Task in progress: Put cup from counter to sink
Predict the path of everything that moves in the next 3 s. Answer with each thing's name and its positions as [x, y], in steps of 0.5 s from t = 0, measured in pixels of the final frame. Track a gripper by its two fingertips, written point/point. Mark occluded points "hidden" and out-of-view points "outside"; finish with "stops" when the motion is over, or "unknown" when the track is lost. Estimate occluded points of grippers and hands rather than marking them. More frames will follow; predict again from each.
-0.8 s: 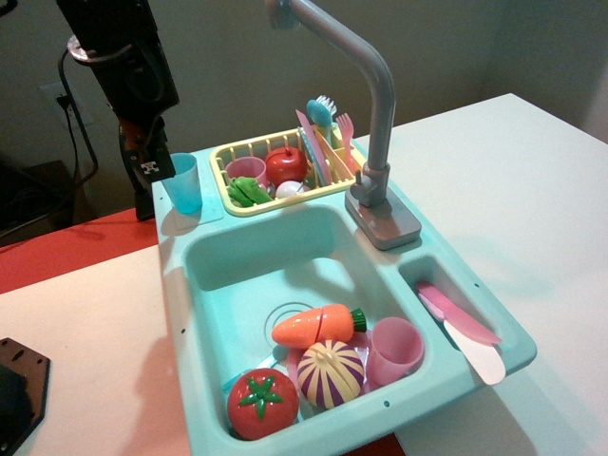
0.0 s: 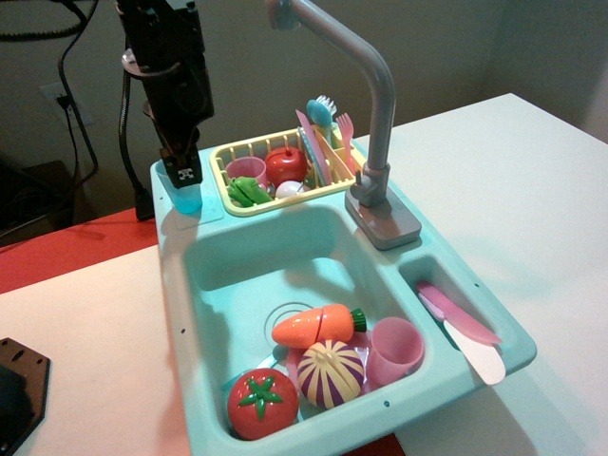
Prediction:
blue plastic cup: [181, 183] [184, 184] [186, 184] [188, 184] [232, 218] [277, 262] [283, 295]
black robot gripper: [188, 186]/[173, 160] [190, 194]/[177, 169] [193, 201]/[181, 177] [195, 208]/[184, 186] [233, 250]/[228, 224] [274, 303]/[274, 272] [284, 342]/[282, 311]

